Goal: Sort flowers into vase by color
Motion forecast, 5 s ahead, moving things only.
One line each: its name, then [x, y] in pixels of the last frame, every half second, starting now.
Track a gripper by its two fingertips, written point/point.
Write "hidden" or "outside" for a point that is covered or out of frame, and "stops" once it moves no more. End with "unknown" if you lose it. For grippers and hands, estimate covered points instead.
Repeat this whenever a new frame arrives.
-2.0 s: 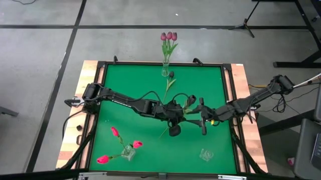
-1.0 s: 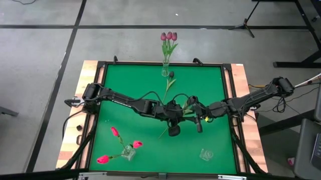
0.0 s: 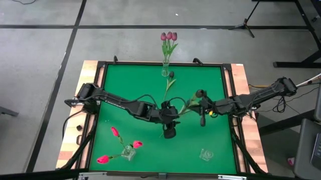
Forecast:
black tulip: [187, 108] [215, 98] [226, 122] [231, 138] [232, 141] [230, 144] [227, 146] [226, 145] [224, 144] [222, 143] [218, 142]
robot's left gripper: [179, 117]/[180, 122] [176, 124]/[176, 129] [168, 124]/[169, 130] [163, 126]/[164, 132] [164, 124]/[165, 131] [162, 120]/[164, 126] [163, 115]/[166, 121] [167, 103]/[170, 108] [171, 103]/[173, 108] [172, 94]/[175, 98] [174, 97]/[176, 101]
robot's right gripper: [187, 107]/[187, 107] [205, 107]/[205, 107] [215, 133]/[215, 132] [221, 142]/[221, 142] [220, 146]/[220, 146] [219, 151]/[219, 151] [218, 151]/[218, 151] [218, 151]/[217, 148] [218, 152]/[216, 146] [215, 153]/[212, 144] [221, 149]/[217, 141]

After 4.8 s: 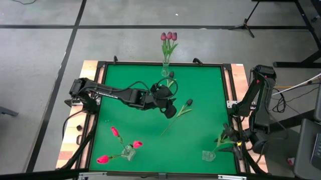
black tulip: [221, 142] [214, 141] [207, 140] stops
black tulip: [168, 89] [168, 89] [168, 89] [168, 89] [168, 89] [168, 89] [170, 91] [170, 93] [170, 93] [173, 94] [183, 90]
robot's left gripper: [173, 95]/[176, 99] [174, 97]/[176, 101] [172, 92]/[175, 94] [166, 92]/[170, 94] [164, 94]/[168, 96] [165, 96]/[167, 97] [166, 98]/[167, 98] [168, 99]/[168, 99] [168, 97]/[168, 97] [170, 99]/[170, 99] [178, 96]/[178, 96]
robot's right gripper: [218, 151]/[215, 142] [223, 145]/[220, 137] [221, 141]/[219, 133] [220, 140]/[218, 132] [220, 139]/[218, 132] [219, 139]/[218, 131] [219, 139]/[217, 131] [219, 138]/[217, 131] [218, 137]/[217, 129] [217, 135]/[216, 127] [215, 128]/[214, 120]

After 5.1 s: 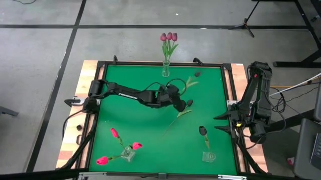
black tulip: [185, 89] [193, 82] [201, 84] [206, 87] [207, 91] [207, 94] [207, 94] [207, 96] [207, 96] [226, 87] [229, 96]
robot's left gripper: [179, 95]/[179, 95] [185, 89]/[185, 89] [197, 96]/[197, 96] [199, 97]/[199, 97] [200, 99]/[200, 99] [200, 101]/[200, 101] [200, 101]/[200, 101] [200, 102]/[200, 102] [200, 102]/[200, 102] [191, 96]/[193, 101] [189, 106]/[190, 111]
robot's right gripper: [215, 127]/[214, 119] [215, 121]/[215, 112] [216, 108]/[216, 100] [210, 106]/[210, 97] [194, 109]/[194, 100] [193, 107]/[193, 99] [193, 110]/[192, 101] [192, 108]/[191, 102] [191, 104]/[191, 104] [206, 96]/[206, 96] [218, 113]/[218, 113]

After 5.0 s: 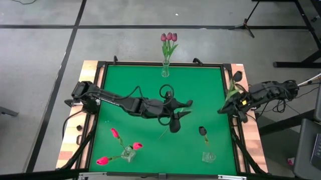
black tulip: [229, 96] [232, 99] [233, 112] [235, 128] [236, 137] [235, 140] [232, 141] [229, 142] [227, 144] [226, 147] [220, 145]
robot's left gripper: [189, 106]/[190, 111] [186, 113]/[188, 119] [180, 115]/[182, 121] [179, 119]/[181, 126] stops
robot's right gripper: [218, 113]/[218, 113] [219, 119]/[219, 119] [222, 126]/[222, 126] [223, 141]/[223, 141] [223, 146]/[223, 146] [222, 148]/[222, 148] [216, 149]/[216, 149] [215, 151]/[214, 150] [215, 152]/[215, 151] [217, 156]/[214, 149] [216, 156]/[213, 150]

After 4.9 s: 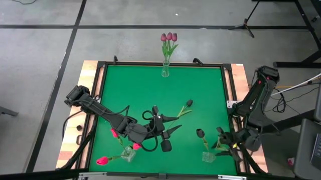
black tulip: [221, 145] [218, 145] [215, 144] stops
black tulip: [179, 116] [179, 116] [179, 116] [179, 116] [179, 116] [179, 116] [178, 116] [178, 116] [180, 116] [188, 112] [190, 100]
robot's left gripper: [179, 119]/[181, 125] [179, 119]/[181, 125] [173, 98]/[177, 103] [176, 89]/[179, 93] [179, 104]/[182, 108] [177, 111]/[180, 115] [177, 115]/[179, 119] [176, 116]/[178, 119] [176, 116]/[177, 117] [187, 114]/[187, 114] [188, 102]/[188, 102]
robot's right gripper: [215, 155]/[212, 149] [217, 147]/[214, 140] [214, 130]/[213, 124] [215, 129]/[214, 123] [215, 128]/[214, 122] [215, 129]/[214, 122] [215, 129]/[214, 122] [214, 129]/[213, 123] [214, 129]/[213, 123] [213, 125]/[212, 119] [215, 124]/[214, 118]

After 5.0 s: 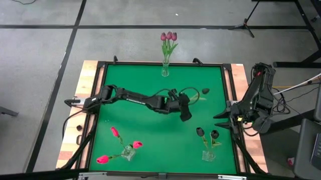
black tulip: [190, 100] [196, 88] [208, 91] [208, 89] [208, 92] [207, 92] [207, 93] [213, 91] [234, 81] [230, 88] [229, 94]
robot's left gripper: [188, 102]/[188, 102] [190, 92]/[191, 92] [202, 94]/[202, 95] [203, 92]/[203, 92] [203, 94]/[203, 95] [203, 95]/[203, 95] [203, 95]/[203, 96] [203, 96]/[203, 96] [194, 90]/[196, 94] [179, 104]/[180, 110] [163, 118]/[164, 125]
robot's right gripper: [215, 124]/[214, 118] [215, 119]/[214, 112] [218, 112]/[217, 105] [214, 105]/[214, 97] [196, 106]/[195, 98] [193, 107]/[191, 99] [191, 104]/[190, 100] [191, 98]/[191, 98] [214, 85]/[214, 85] [222, 95]/[222, 95] [220, 112]/[220, 112]

